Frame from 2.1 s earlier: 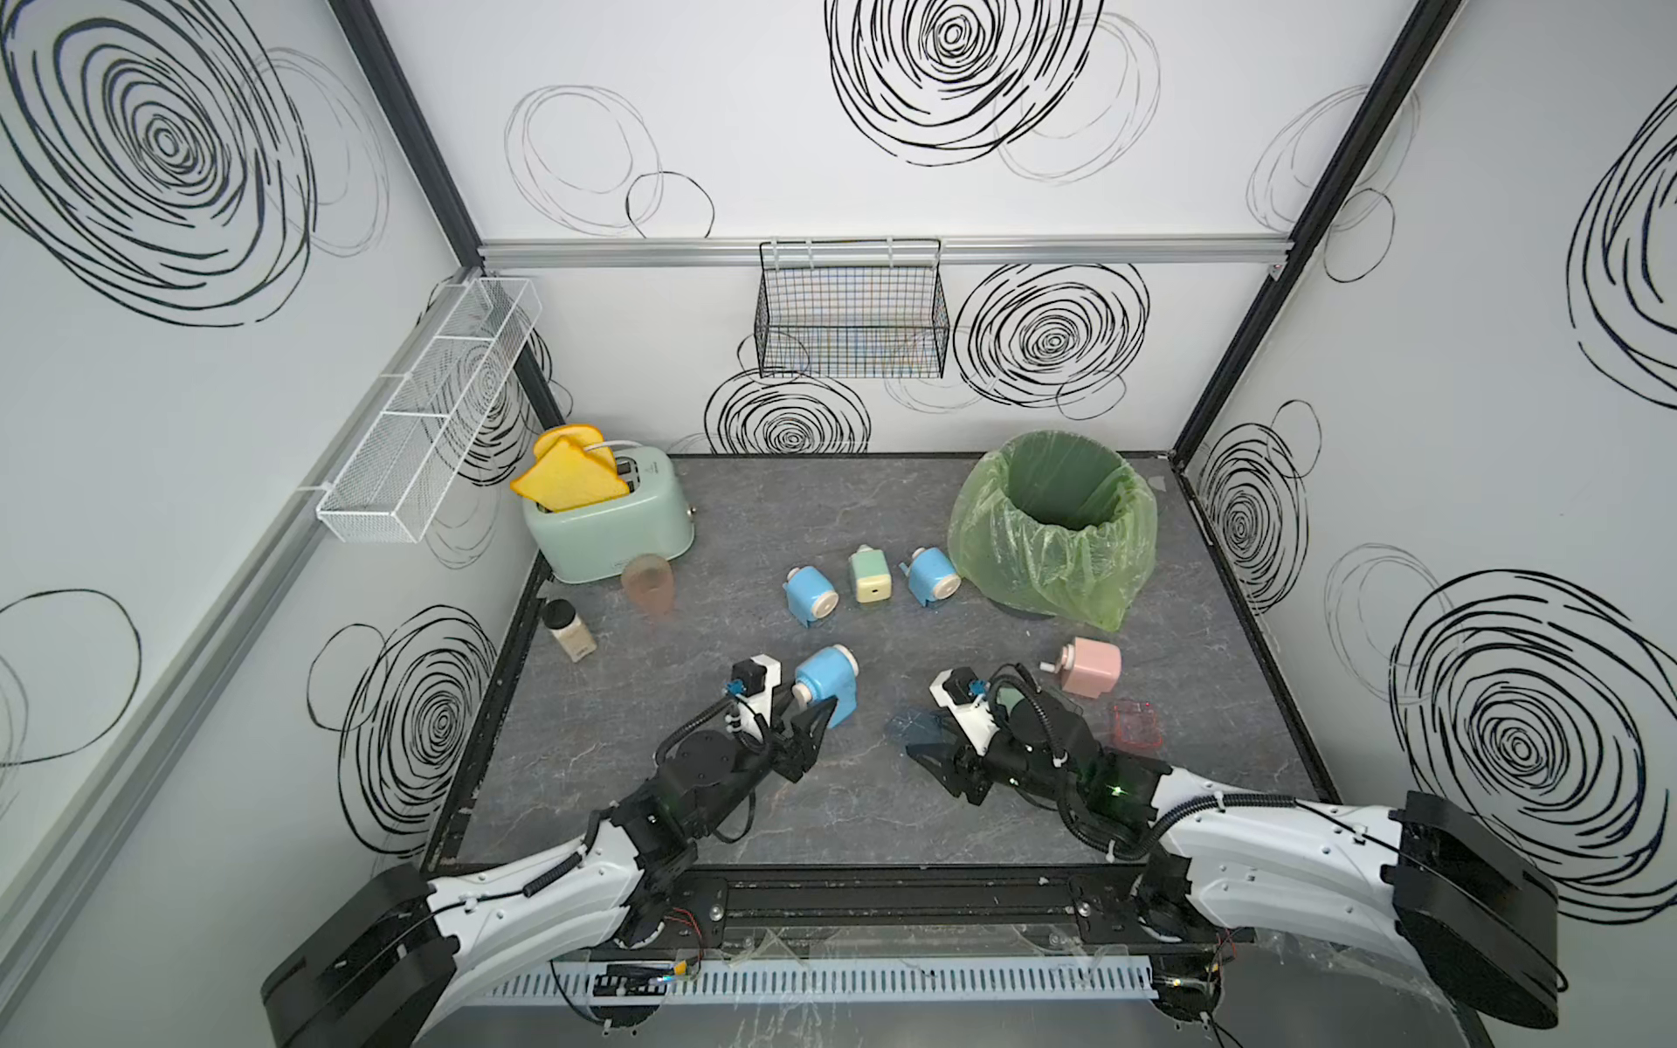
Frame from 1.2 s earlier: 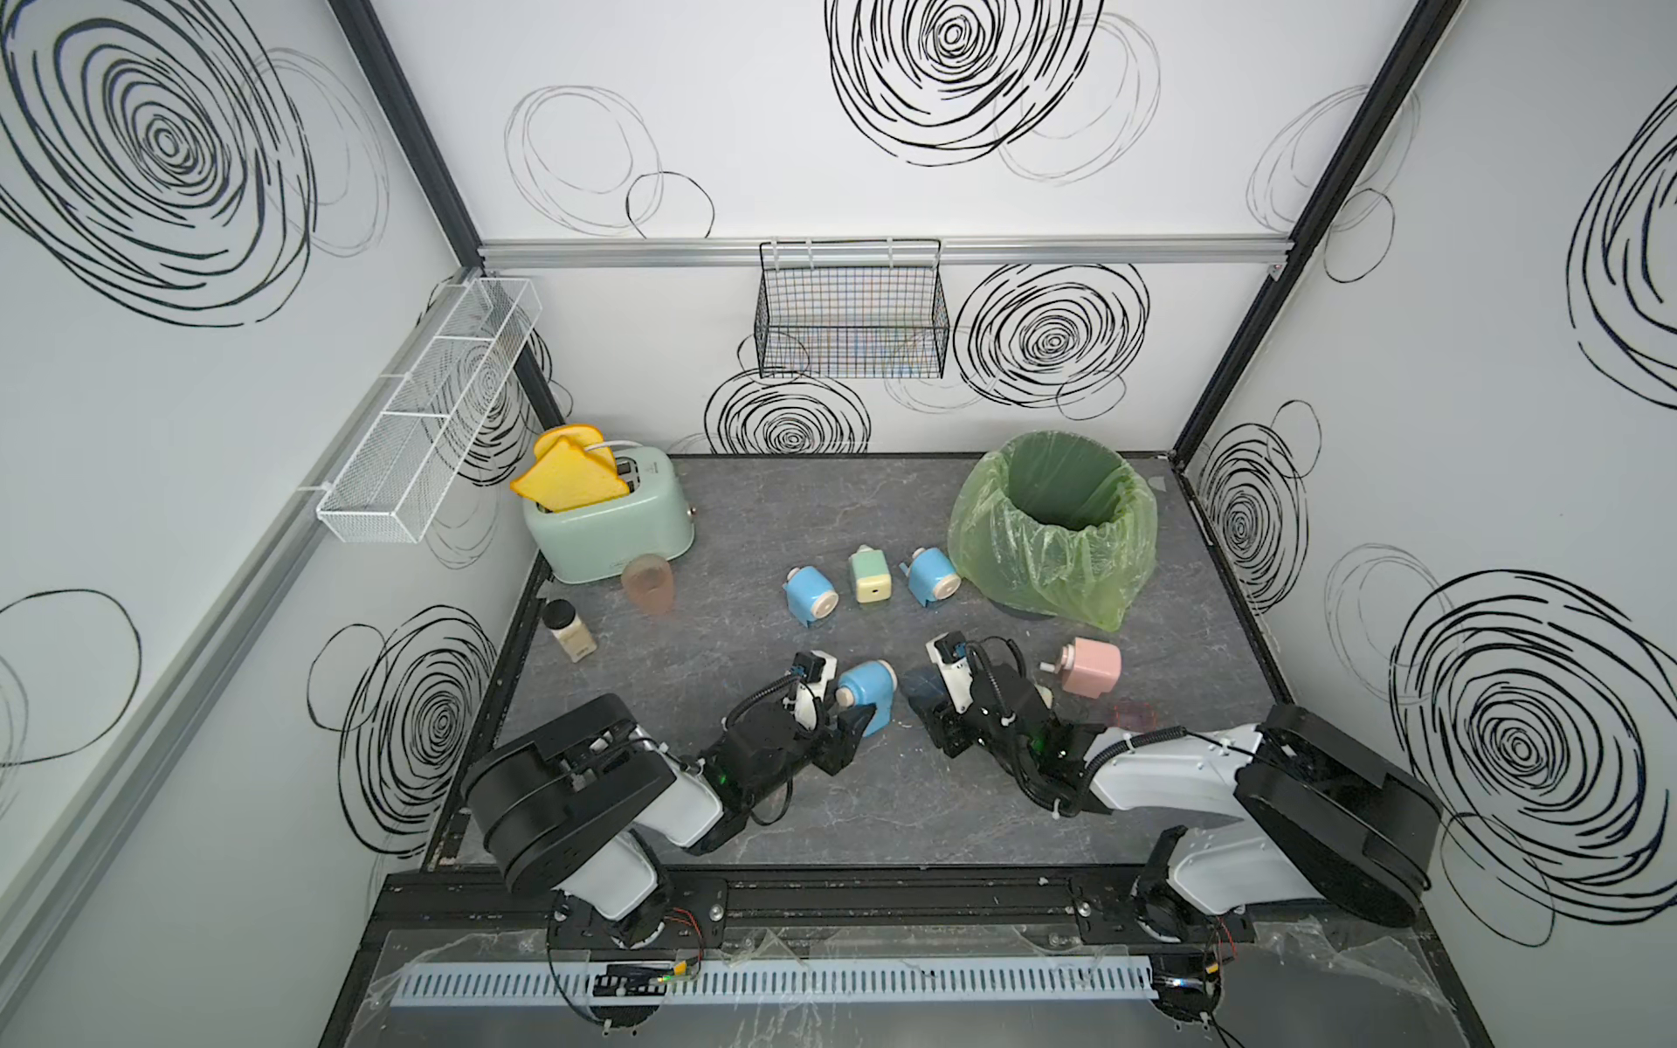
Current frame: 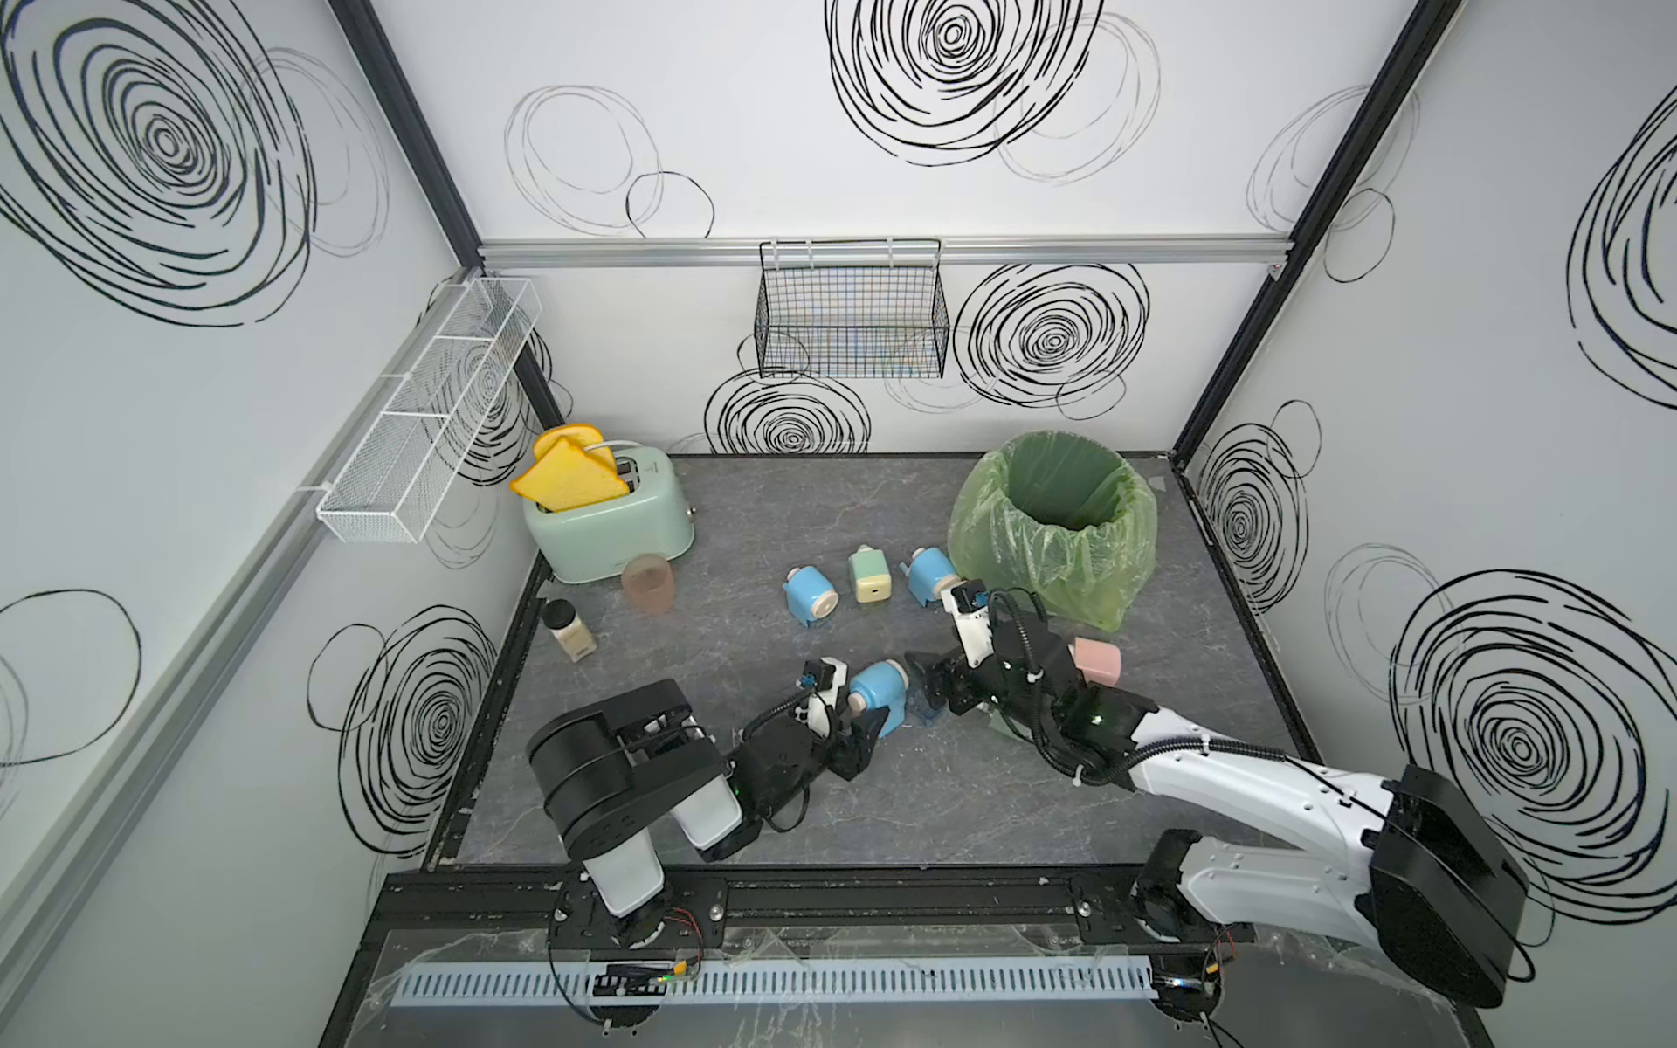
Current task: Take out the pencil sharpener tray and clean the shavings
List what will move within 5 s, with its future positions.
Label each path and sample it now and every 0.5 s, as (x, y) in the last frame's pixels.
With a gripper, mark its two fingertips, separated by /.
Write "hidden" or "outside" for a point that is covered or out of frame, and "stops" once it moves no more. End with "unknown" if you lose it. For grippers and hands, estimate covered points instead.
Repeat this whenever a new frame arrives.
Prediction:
blue pencil sharpener: (930, 576) (930, 576) (930, 576) (929, 575) (928, 574) (924, 573) (919, 571) (917, 569) (917, 572) (917, 578) (919, 609)
robot's left gripper: (854, 696)/(886, 712) (863, 707)/(906, 732) (840, 682)/(897, 707) (766, 644)/(828, 648) (758, 646)/(818, 651) (758, 647)/(818, 652) (759, 648)/(818, 653) (758, 648)/(817, 652) (761, 647)/(818, 651) (769, 644)/(826, 650) (830, 588)/(872, 634)
robot's right gripper: (908, 655)/(954, 631) (934, 645)/(983, 624) (913, 651)/(964, 622) (904, 618)/(960, 602) (908, 594)/(964, 583) (903, 598)/(945, 587) (903, 597)/(956, 584) (899, 592)/(940, 580) (909, 594)/(939, 585) (910, 603)/(940, 589) (924, 633)/(944, 610)

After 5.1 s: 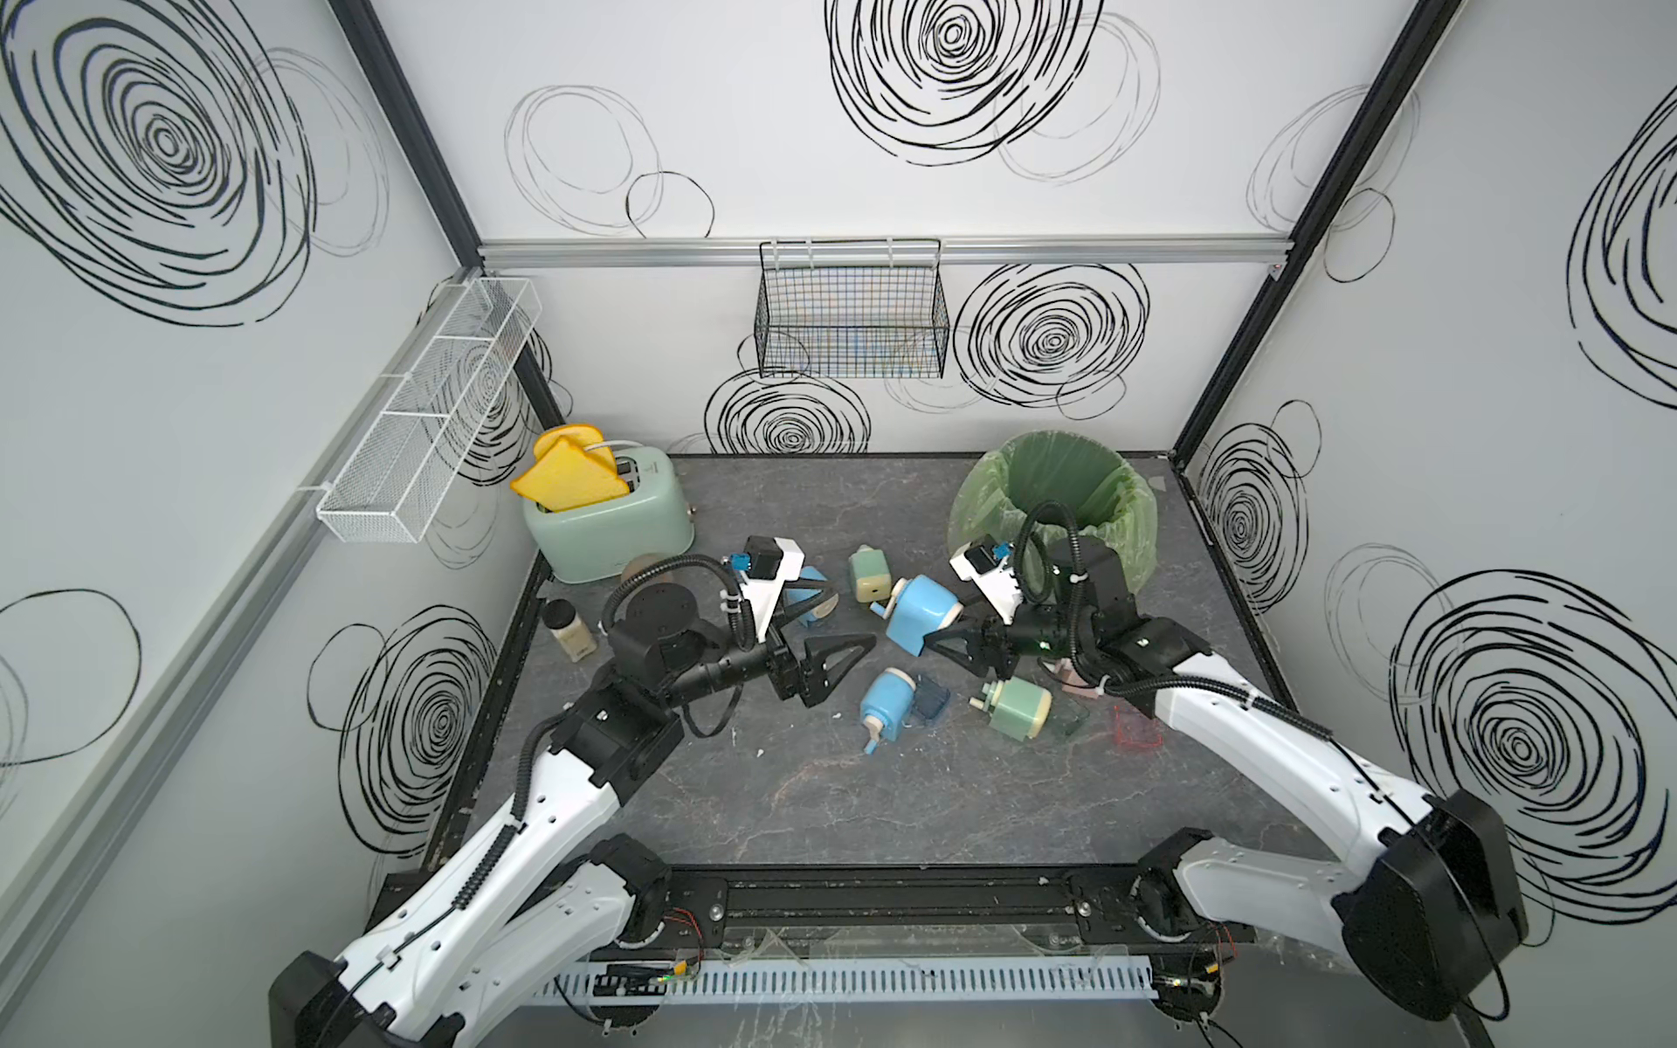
blue pencil sharpener: (920, 613) (912, 684) (904, 689) (907, 692) (904, 686) (903, 678) (896, 680) (880, 660) (864, 641) (853, 629) (847, 629)
robot's left gripper: (836, 589)/(874, 640) (866, 631)/(879, 698) (883, 656)/(886, 726) (887, 662)/(888, 717) (887, 650)/(889, 721) (871, 648)/(877, 715) (883, 675)/(882, 720) (867, 652)/(870, 691) (855, 628)/(855, 671) stops
robot's right gripper: (926, 642)/(941, 616) (928, 712)/(925, 674) (920, 718)/(915, 678) (922, 723)/(916, 685) (920, 718)/(916, 679) (922, 711)/(915, 666) (915, 716)/(905, 671) (934, 701)/(924, 627) (910, 678)/(901, 613) (883, 680)/(878, 612) (877, 668)/(874, 623)

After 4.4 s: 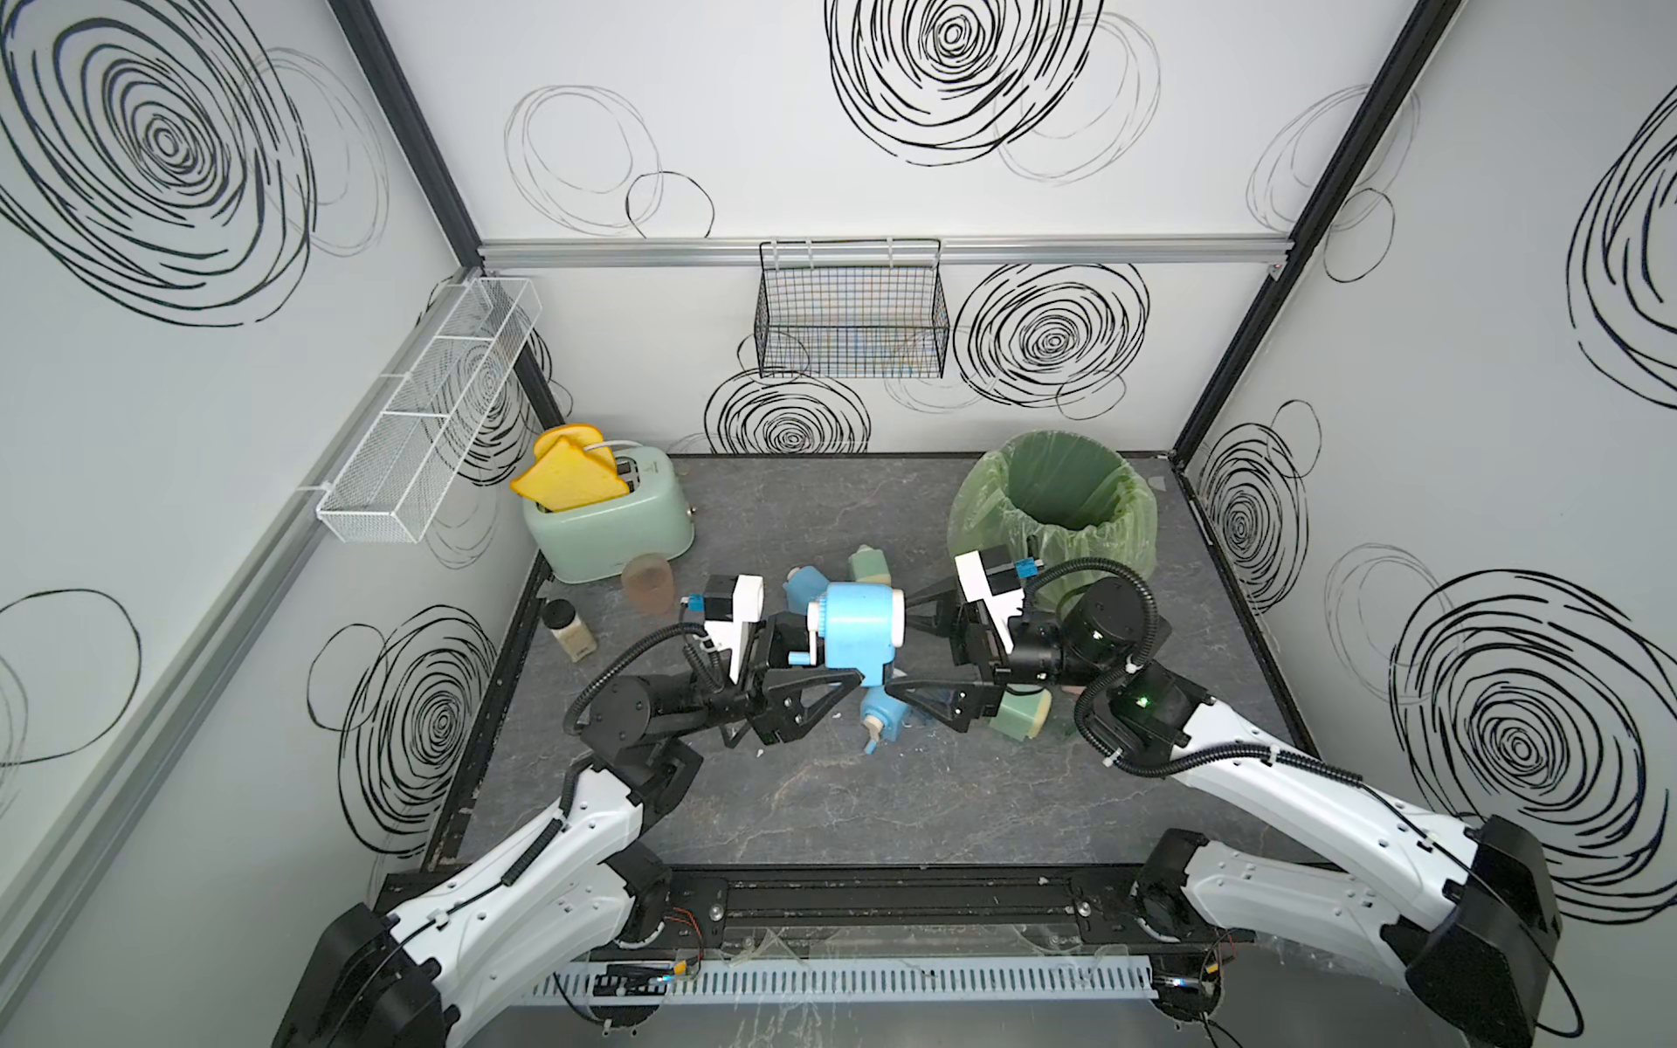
blue pencil sharpener: (854, 629) (848, 629) (841, 629) (839, 621) (852, 594) (857, 589) (859, 596) stops
translucent blue shavings tray: hidden hidden hidden (927, 604) (982, 538) hidden hidden hidden hidden hidden hidden
robot's left gripper: (860, 632)/(858, 674) (860, 629)/(861, 670) (862, 635)/(863, 676) (845, 631)/(848, 674) (844, 610)/(854, 647) (846, 598)/(867, 629) (841, 603)/(864, 638) stops
robot's right gripper: (886, 681)/(881, 611) (877, 669)/(874, 621) (888, 672)/(881, 631) (931, 643)/(926, 602) (972, 569)/(985, 540) (1034, 490)/(1071, 476) (1057, 477)/(1095, 458) (1071, 509)/(1096, 478) (1076, 514)/(1090, 477) (1083, 508)/(1091, 469) (1093, 507)/(1100, 467)

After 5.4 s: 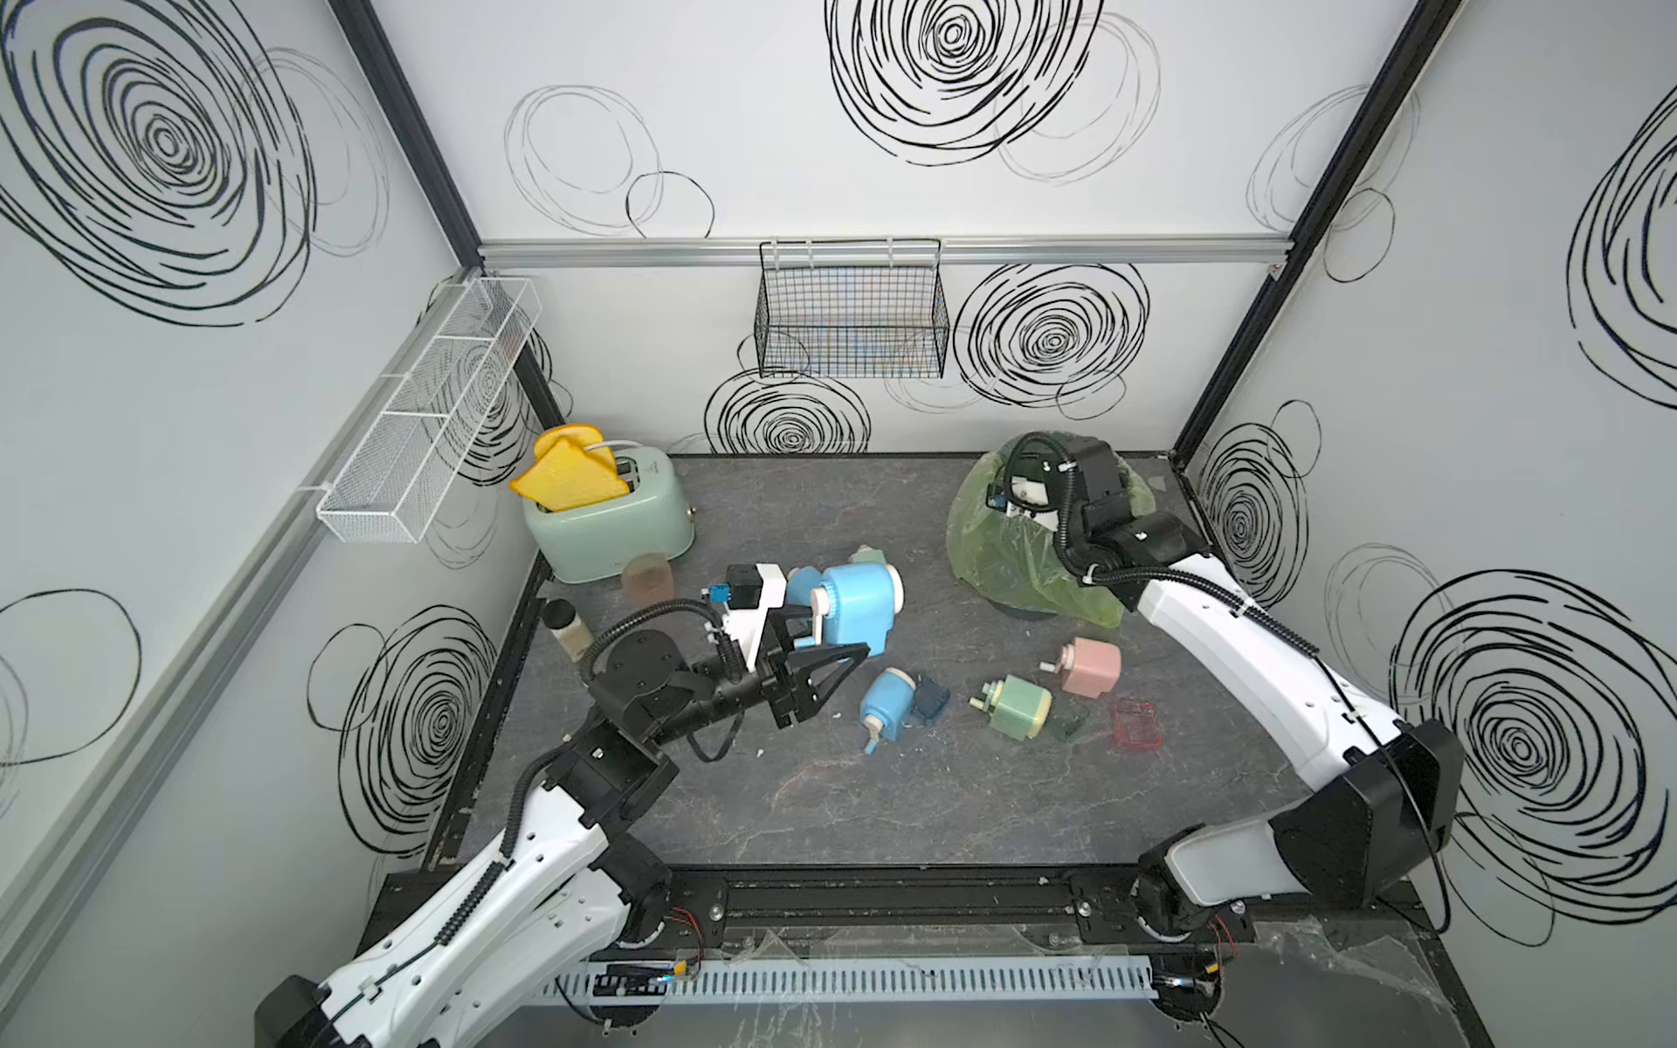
robot's right gripper: (1090, 507)/(1098, 467) (1097, 508)/(1118, 470) (1109, 511)/(1147, 484) (1119, 498)/(1159, 479) (1125, 497)/(1168, 479) (1102, 478)/(1130, 442) (1097, 479)/(1101, 437) (1113, 503)/(1109, 461) (1105, 498)/(1101, 457) (1094, 492)/(1103, 451) (1092, 511)/(1125, 480)

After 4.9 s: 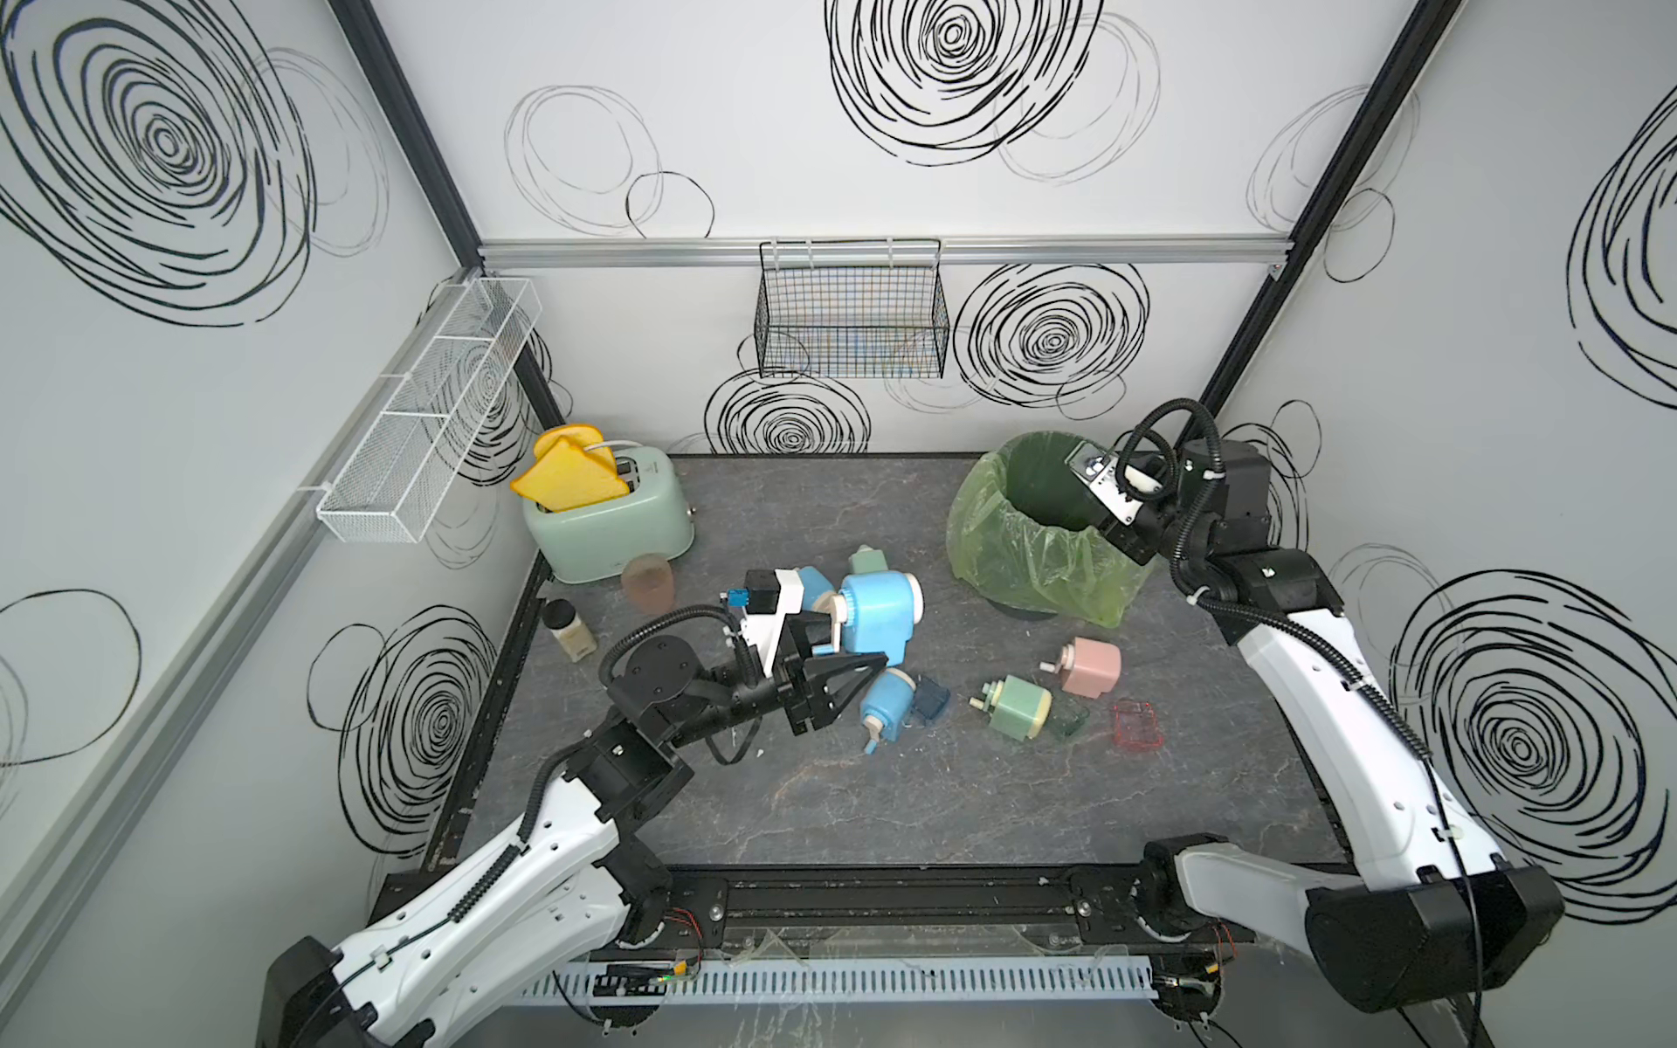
blue pencil sharpener: (875, 613) (880, 592) (845, 610) (808, 618) (770, 597) (770, 597) (770, 597) (776, 607) (807, 660) (845, 724) (848, 727)
translucent blue shavings tray: hidden (1072, 527) (1002, 610) (938, 705) (904, 819) (904, 803) (908, 794) stops
robot's left gripper: (863, 621)/(882, 656) (879, 593)/(885, 639) (843, 591)/(854, 625) (805, 634)/(826, 652) (770, 615)/(793, 627) (770, 615)/(794, 628) (770, 615)/(794, 628) (771, 616)/(794, 628) (812, 681)/(829, 700) (849, 725)/(857, 767) (843, 725)/(851, 768)
robot's right gripper: (1097, 501)/(1128, 468) (1062, 550)/(1093, 518) (1015, 632)/(1019, 588) (943, 737)/(936, 696) (910, 842)/(909, 800) (906, 826)/(912, 787) (913, 823)/(920, 782) (905, 831)/(918, 761) (899, 774)/(915, 705) (886, 721)/(881, 665) (912, 708)/(902, 647)

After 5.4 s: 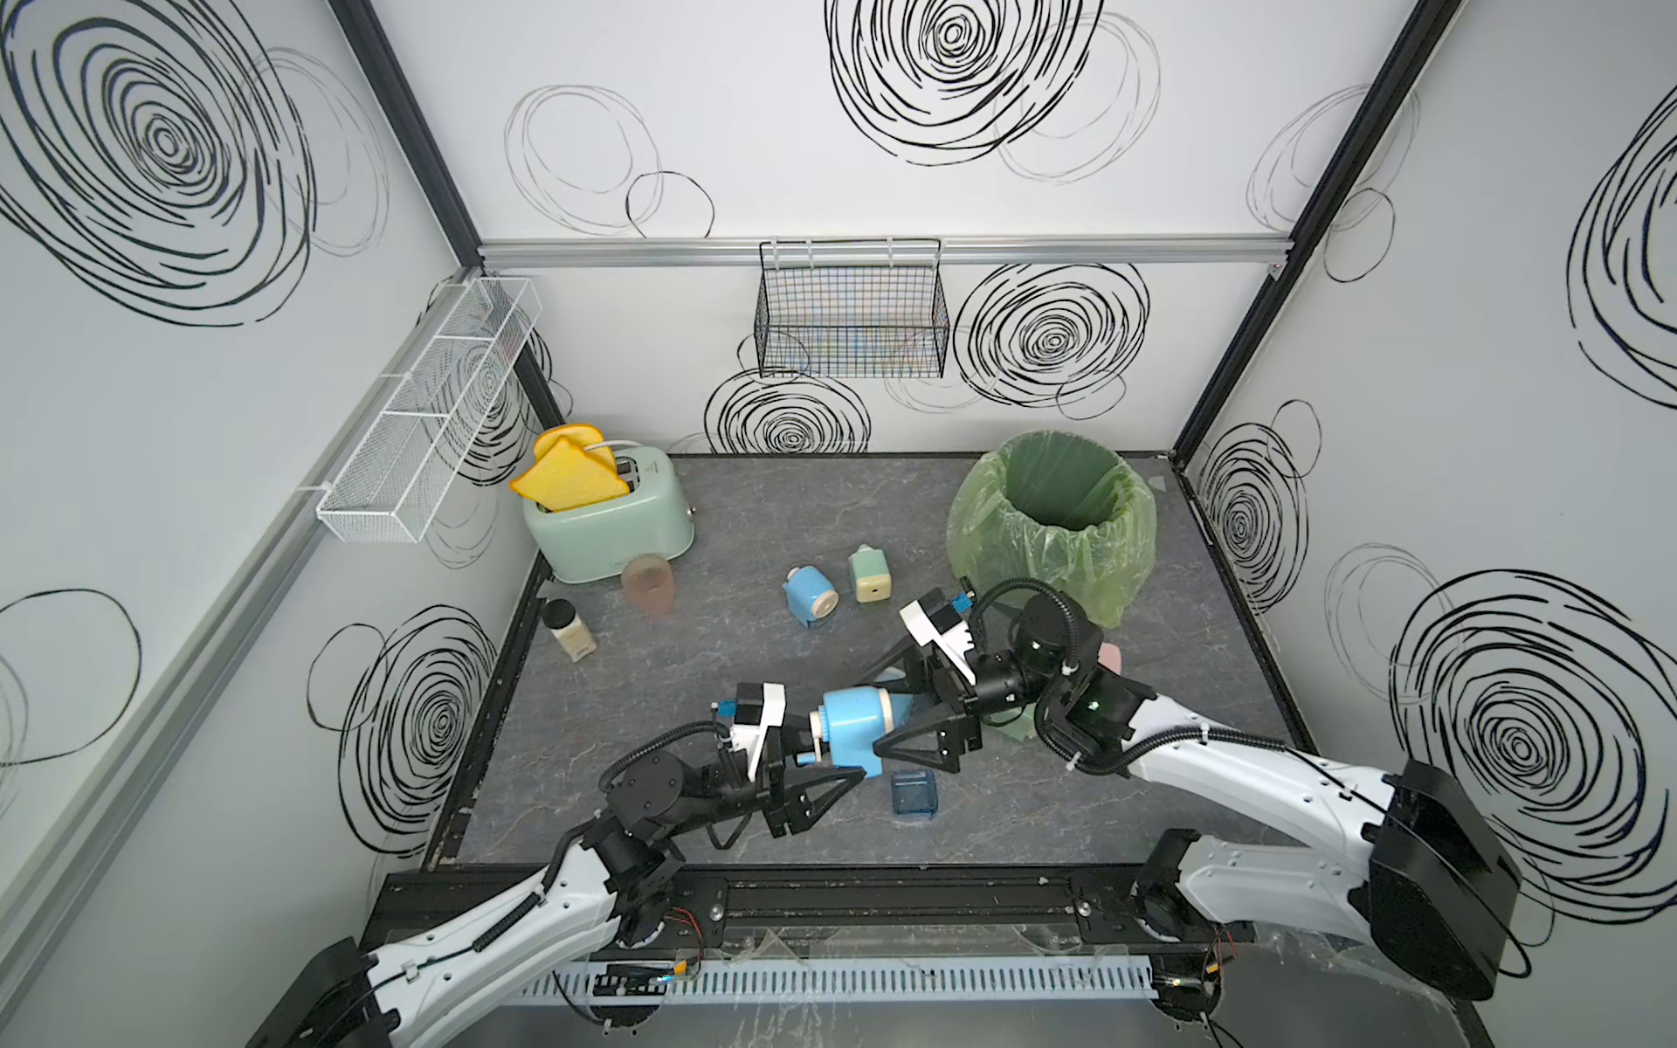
blue pencil sharpener: (852, 728) (849, 728) (865, 756) (862, 785) (851, 799) (855, 802) stops
robot's left gripper: (853, 732)/(861, 771) (853, 731)/(861, 772) (787, 663)/(819, 691) (750, 612)/(794, 606) (768, 619)/(813, 605) (777, 601)/(823, 581) (770, 583)/(815, 558) (790, 563)/(832, 539) (792, 595)/(832, 568) (749, 570)/(785, 537) (741, 562)/(773, 526)
robot's right gripper: (875, 746)/(855, 686) (853, 739)/(842, 704) (872, 744)/(872, 705) (853, 814)/(859, 769) (847, 825)/(856, 778) (841, 836)/(858, 759) (855, 807)/(879, 724) (829, 732)/(853, 666) (785, 646)/(822, 593) (795, 611)/(836, 564) (789, 614)/(828, 569)

